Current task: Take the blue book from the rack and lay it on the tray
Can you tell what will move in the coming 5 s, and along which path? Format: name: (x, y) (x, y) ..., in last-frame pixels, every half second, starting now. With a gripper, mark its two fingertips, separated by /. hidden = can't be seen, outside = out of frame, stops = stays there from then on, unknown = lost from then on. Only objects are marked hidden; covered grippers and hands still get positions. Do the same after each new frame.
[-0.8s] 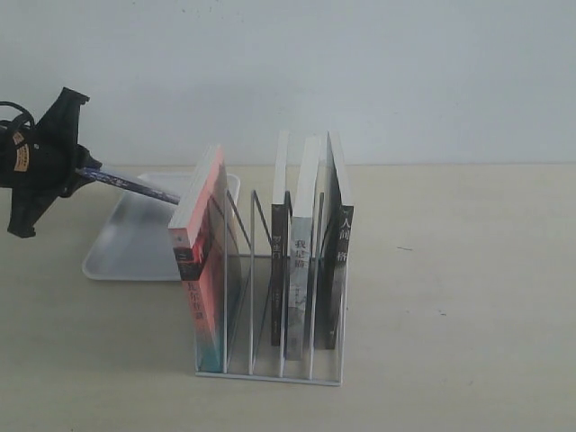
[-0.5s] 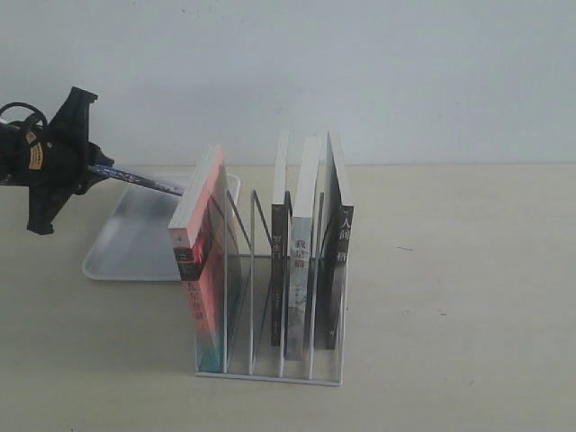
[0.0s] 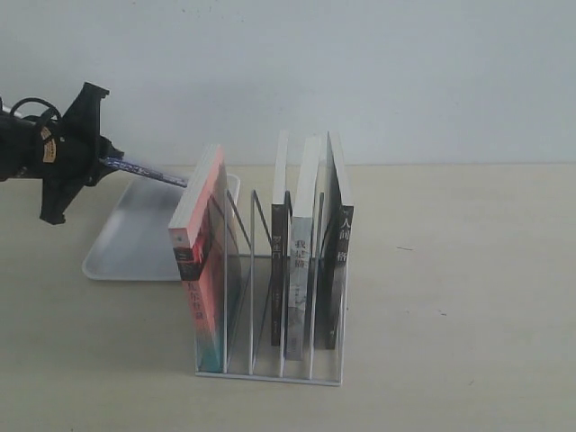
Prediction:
blue book with crescent moon: (157, 175) (159, 176) (161, 170) (147, 212) (143, 222) stops
black robot gripper: (124, 154)/(120, 167) (132, 149)/(125, 168) (151, 122)/(135, 157) (175, 112)/(158, 152) (152, 91)/(146, 107) (145, 95)/(146, 113) (143, 80)/(146, 104) (105, 33)/(109, 57) outside outside outside

